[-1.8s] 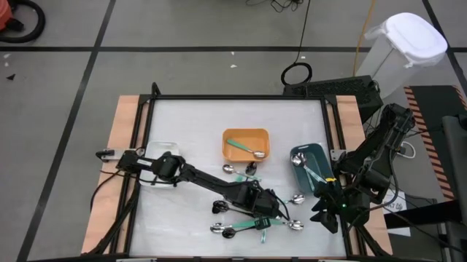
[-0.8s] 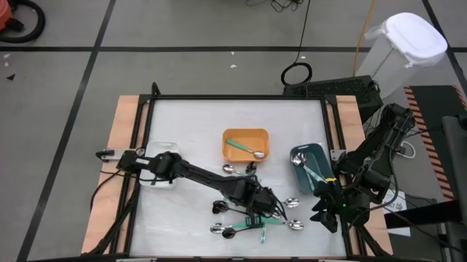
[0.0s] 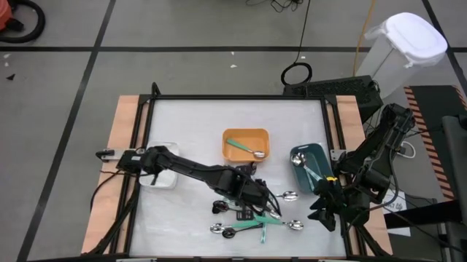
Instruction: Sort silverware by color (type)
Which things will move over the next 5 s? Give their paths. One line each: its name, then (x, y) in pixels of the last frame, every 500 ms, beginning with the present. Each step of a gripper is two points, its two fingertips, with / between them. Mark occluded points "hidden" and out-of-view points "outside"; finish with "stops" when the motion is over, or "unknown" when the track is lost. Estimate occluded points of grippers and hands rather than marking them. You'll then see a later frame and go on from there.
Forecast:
green-handled spoon: (274, 196) (265, 185) (259, 175) (256, 170) (255, 159) (252, 146) (248, 138) (247, 141) (249, 142) stops
robot's left gripper: (251, 192)/(251, 196) (240, 182)/(241, 187) (232, 167)/(231, 172) (231, 161)/(230, 165) (232, 151)/(231, 155) (231, 136)/(229, 139) (229, 126)/(228, 129) (231, 130)/(229, 133) (235, 131)/(233, 134) stops
robot's right gripper: (308, 218)/(310, 210) (307, 217)/(309, 209) (307, 217)/(309, 209) (307, 217)/(309, 208) (308, 217)/(309, 208) (308, 217)/(309, 209) (308, 217)/(310, 208) (308, 214)/(310, 205) (308, 212)/(311, 204) (305, 208)/(308, 200) (303, 211)/(306, 203)

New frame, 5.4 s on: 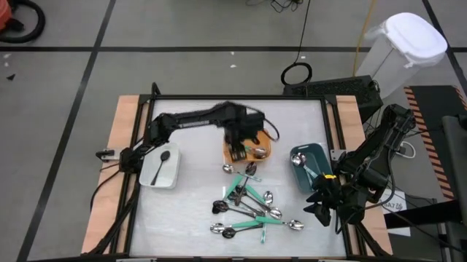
robot's left gripper: (234, 145)/(236, 154) (243, 189)/(245, 199) (247, 205)/(246, 213) (244, 211)/(242, 219) (247, 210)/(245, 217) (247, 210)/(246, 217) (246, 211)/(245, 217) (243, 213)/(243, 214) (238, 211)/(238, 211) (232, 213)/(232, 213) (236, 195)/(236, 201)
robot's right gripper: (304, 210)/(307, 202) (309, 208)/(311, 200) (315, 206)/(316, 197) (319, 210)/(319, 201) (320, 212)/(320, 202) (320, 212)/(320, 202) (320, 212)/(320, 202) (320, 211)/(320, 202) (320, 211)/(320, 201) (319, 210)/(319, 200) (322, 214)/(322, 204)

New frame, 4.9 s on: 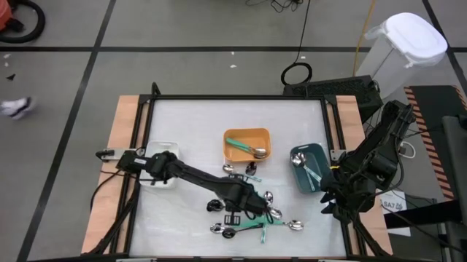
black spoon: (230, 207) (230, 207) (230, 207) (230, 207) (230, 207) (230, 207) (230, 207) (230, 207) (230, 208) (233, 210) (245, 200)
robot's left gripper: (234, 198)/(233, 203) (249, 204)/(249, 212) (227, 168)/(228, 176) (202, 167)/(204, 174) (218, 200)/(218, 210) (227, 206)/(227, 215) (228, 200)/(228, 209) (228, 206)/(227, 214) (226, 207)/(226, 209) (224, 211)/(224, 211) (234, 199)/(234, 199)
robot's right gripper: (321, 213)/(321, 203) (320, 212)/(320, 203) (317, 210)/(318, 201) (312, 207)/(313, 199) (309, 202)/(310, 194) (309, 203)/(310, 195) (308, 203)/(310, 195) (308, 203)/(310, 195) (308, 203)/(310, 195) (308, 203)/(310, 196) (292, 201)/(292, 195)

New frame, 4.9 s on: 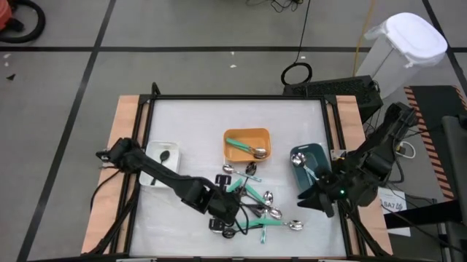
black spoon: (242, 205) (258, 181) (261, 172) (263, 164) (265, 156) (263, 153) (263, 153) (263, 152) (263, 152) (264, 143) (274, 107)
robot's left gripper: (231, 202)/(231, 202) (244, 179)/(244, 180) (249, 167)/(249, 168) (249, 163)/(249, 164) (249, 157)/(249, 158) (248, 153)/(248, 153) (248, 153)/(248, 153) (248, 151)/(248, 152) (248, 151)/(248, 152) (248, 149)/(250, 156) (261, 124)/(267, 132)
robot's right gripper: (297, 204)/(297, 198) (289, 169)/(292, 164) (292, 167)/(294, 159) (287, 165)/(290, 156) (284, 157)/(288, 151) (277, 154)/(282, 148) (275, 150)/(276, 149) (273, 150)/(275, 148) (274, 149)/(274, 149) (278, 145)/(278, 144) (300, 113)/(300, 113)

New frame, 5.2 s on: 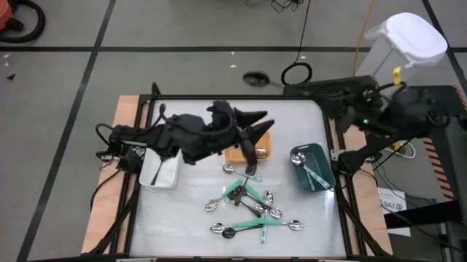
black spoon: (279, 87) (282, 71) (281, 80) (279, 80) (277, 79) (271, 81) (272, 80) (273, 79) (272, 76) stops
robot's left gripper: (268, 111)/(274, 119) (275, 82)/(281, 89) (282, 79)/(285, 88) (284, 78)/(286, 87) (285, 80)/(286, 89) (284, 80)/(286, 88) (287, 84)/(287, 87) (287, 84)/(288, 88) (287, 82)/(288, 86) (287, 78)/(287, 82) (287, 80)/(287, 80)
robot's right gripper: (310, 99)/(310, 99) (316, 89)/(316, 89) (313, 94)/(313, 94) (307, 98)/(307, 97) (310, 94)/(310, 94) (303, 97)/(303, 97) (305, 95)/(305, 94) stops

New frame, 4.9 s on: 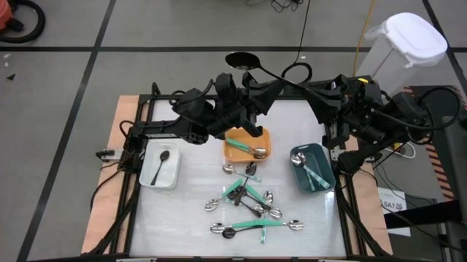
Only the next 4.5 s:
black spoon: (271, 74) (272, 73) (271, 67) (244, 88) (207, 125) (184, 136) (161, 148) (156, 169) (153, 167) (153, 167)
robot's left gripper: (287, 80)/(287, 80) (287, 78)/(287, 78) (283, 74)/(283, 74) (251, 98)/(251, 98) (213, 129)/(213, 129) (189, 141)/(189, 141) (162, 155)/(162, 155) (155, 171)/(155, 171) (152, 168)/(152, 168) (153, 165)/(153, 165)
robot's right gripper: (304, 93)/(304, 92) (300, 95)/(302, 89) (291, 111)/(293, 102) (293, 124)/(295, 115) (295, 127)/(298, 118) (295, 133)/(296, 123) (296, 140)/(297, 130) (287, 146)/(289, 136) (279, 148)/(281, 138) (274, 151)/(277, 142)

